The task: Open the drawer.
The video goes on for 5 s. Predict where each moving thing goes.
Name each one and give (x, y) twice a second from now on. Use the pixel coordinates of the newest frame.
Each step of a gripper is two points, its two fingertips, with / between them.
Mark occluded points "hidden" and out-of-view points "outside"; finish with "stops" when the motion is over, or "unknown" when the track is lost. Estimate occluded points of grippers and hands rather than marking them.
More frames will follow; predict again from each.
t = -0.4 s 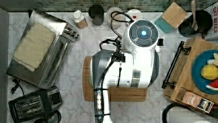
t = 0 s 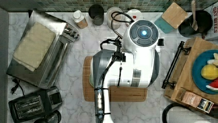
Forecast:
gripper: (135, 57)/(122, 46) (136, 57)/(122, 47) (146, 53)/(129, 48) (163, 52)/(147, 46) (180, 65)/(165, 57) (181, 71)/(168, 63) (178, 71)/(164, 65) (179, 65)/(165, 60) (178, 63)/(164, 57) (177, 63)/(164, 56) (177, 60)/(164, 54)

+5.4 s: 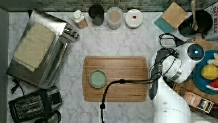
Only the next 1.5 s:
wooden drawer with black handle: (193, 75) (185, 71) (172, 66) (165, 63)
gripper: (176, 60)/(164, 53) (167, 56)/(156, 48) (154, 51)/(143, 43) (144, 47)/(134, 38)

